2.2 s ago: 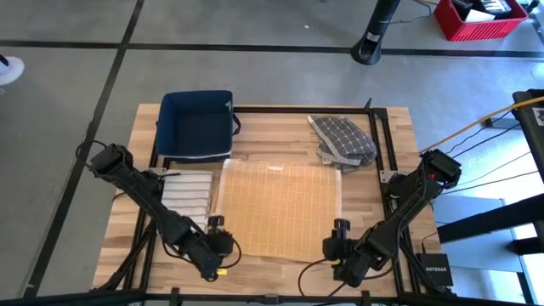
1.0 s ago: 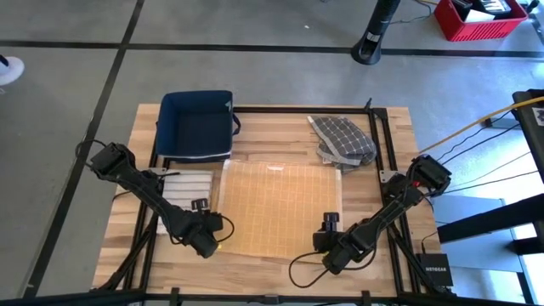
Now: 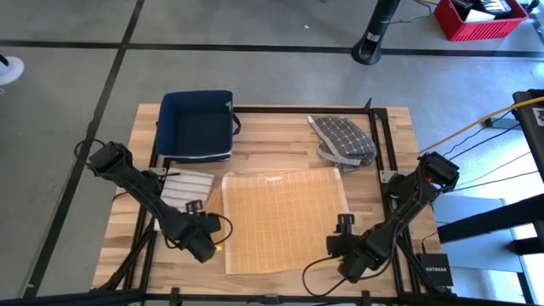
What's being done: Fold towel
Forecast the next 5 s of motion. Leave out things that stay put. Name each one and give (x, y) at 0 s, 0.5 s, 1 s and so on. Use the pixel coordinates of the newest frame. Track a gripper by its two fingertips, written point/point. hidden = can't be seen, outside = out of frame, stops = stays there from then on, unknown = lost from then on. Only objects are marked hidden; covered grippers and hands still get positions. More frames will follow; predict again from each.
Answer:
orange checked towel: (288, 220) (288, 219) (289, 218) (294, 216) (302, 218) stops
plain orange folded cloth: (228, 212) (228, 212) (228, 211) (220, 209) (216, 213) stops
robot's left gripper: (207, 223)/(209, 232) (201, 216)/(203, 225) (220, 204)/(221, 213) (198, 194)/(202, 202) (190, 196)/(194, 204) (219, 213)/(221, 222) (250, 209)/(250, 222) stops
robot's right gripper: (334, 246)/(334, 232) (322, 226)/(323, 212) (322, 219)/(322, 206) (327, 219)/(329, 206) (336, 219)/(337, 206) (330, 227)/(331, 212) (336, 222)/(337, 208) (337, 224)/(338, 211) (353, 223)/(353, 210) (360, 222)/(359, 209) (360, 222)/(359, 210)

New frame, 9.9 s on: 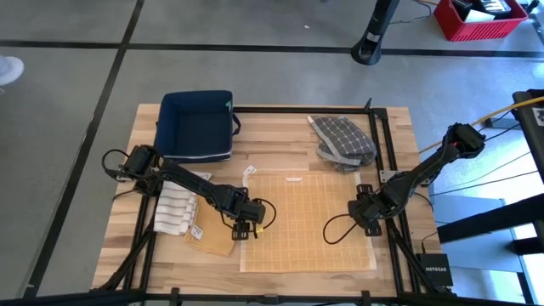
orange checked towel: (305, 223) (305, 222) (305, 220) (303, 218) (304, 207) (304, 197) (303, 189) (299, 168) (292, 210) (291, 215) (291, 218)
robot's left gripper: (246, 212)/(246, 224) (245, 214)/(245, 222) (245, 215)/(245, 216) (248, 211)/(248, 211) (249, 209)/(249, 209) (241, 190)/(241, 190) (241, 171)/(241, 171) (244, 166)/(244, 166) (231, 227)/(231, 227) (222, 248)/(222, 248) (230, 226)/(230, 226)
robot's right gripper: (361, 222)/(358, 208) (360, 218)/(359, 210) (359, 215)/(359, 214) (356, 212)/(356, 212) (355, 210)/(355, 210) (361, 198)/(361, 198) (362, 182)/(362, 182) (360, 175)/(360, 175) (354, 228)/(354, 228) (350, 258)/(350, 258) (350, 221)/(350, 221)

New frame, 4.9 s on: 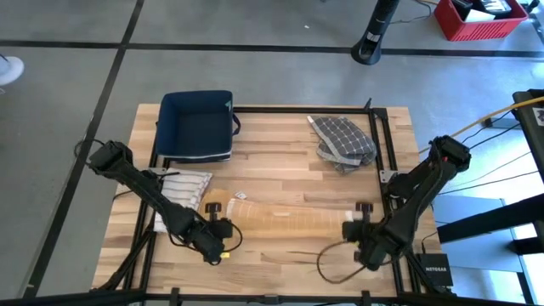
orange checked towel: (291, 219) (290, 204) (287, 215) (282, 235) (275, 245) (275, 245) (275, 245) (275, 245) (290, 242) (295, 241) (295, 241)
plain orange folded cloth: (215, 224) (216, 226) (215, 227) (212, 231) (208, 235) (208, 235) (208, 235) (208, 235) (224, 235) stops
robot's left gripper: (227, 233)/(227, 233) (233, 191)/(233, 191) (225, 235)/(225, 235) (218, 249)/(218, 251) (224, 260)/(223, 269) (245, 230)/(246, 238) (262, 223)/(263, 231) (269, 225)/(270, 233) (274, 231)/(275, 239) (277, 234)/(278, 242) (278, 234)/(279, 242)
robot's right gripper: (350, 231)/(350, 231) (349, 180)/(349, 180) (350, 237)/(350, 237) (352, 263)/(351, 260) (350, 267)/(350, 255) (329, 242)/(330, 230) (347, 237)/(348, 226) (331, 246)/(331, 235) (353, 247)/(355, 236) (355, 253)/(361, 244) (355, 249)/(363, 243)

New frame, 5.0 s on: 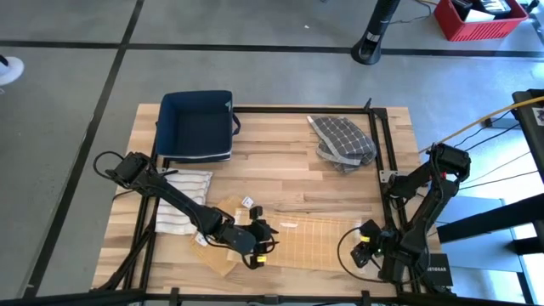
robot's left gripper: (278, 234)/(279, 242) (279, 234)/(279, 242) (278, 234)/(279, 242) (278, 234)/(279, 242) (279, 234)/(279, 242) (284, 237)/(284, 245) (309, 236)/(308, 244) (311, 242)/(311, 249) (311, 240)/(310, 247) (311, 240)/(311, 248) (293, 237)/(292, 245)
robot's right gripper: (355, 249)/(363, 243) (359, 254)/(366, 248) (357, 253)/(367, 246) (351, 254)/(361, 248) (342, 251)/(350, 245) (342, 250)/(346, 247) (345, 248)/(345, 248) (344, 246)/(344, 246) (341, 243)/(341, 243) (324, 234)/(325, 233) (322, 230)/(322, 230)

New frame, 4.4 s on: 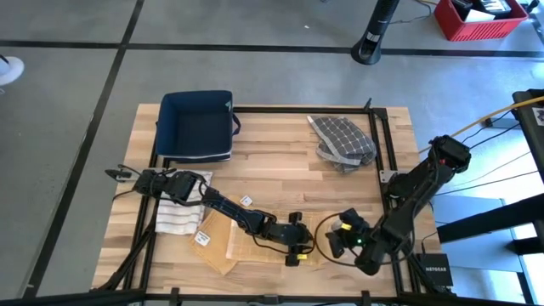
orange checked towel: (290, 237) (293, 236) (296, 236) (294, 234) (285, 230) (278, 227) (276, 227) stops
plain orange folded cloth: (227, 235) (233, 236) (240, 237) (244, 236) stops
robot's left gripper: (311, 240)/(310, 247) (303, 238)/(303, 246) (291, 239)/(290, 246) (301, 233)/(301, 241) (266, 238)/(266, 246) (259, 236)/(260, 243) (260, 235)/(261, 243) (251, 238)/(252, 246) (250, 237)/(251, 245) (248, 240)/(249, 248) (264, 250)/(264, 258)
robot's right gripper: (326, 234)/(327, 234) (322, 230)/(322, 229) (323, 233)/(324, 232) (310, 227)/(310, 227) (300, 224)/(300, 223) (278, 225)/(278, 225) (267, 233)/(268, 232) (261, 235)/(261, 234) (261, 236)/(264, 232) (259, 247)/(262, 238) (300, 249)/(301, 239)

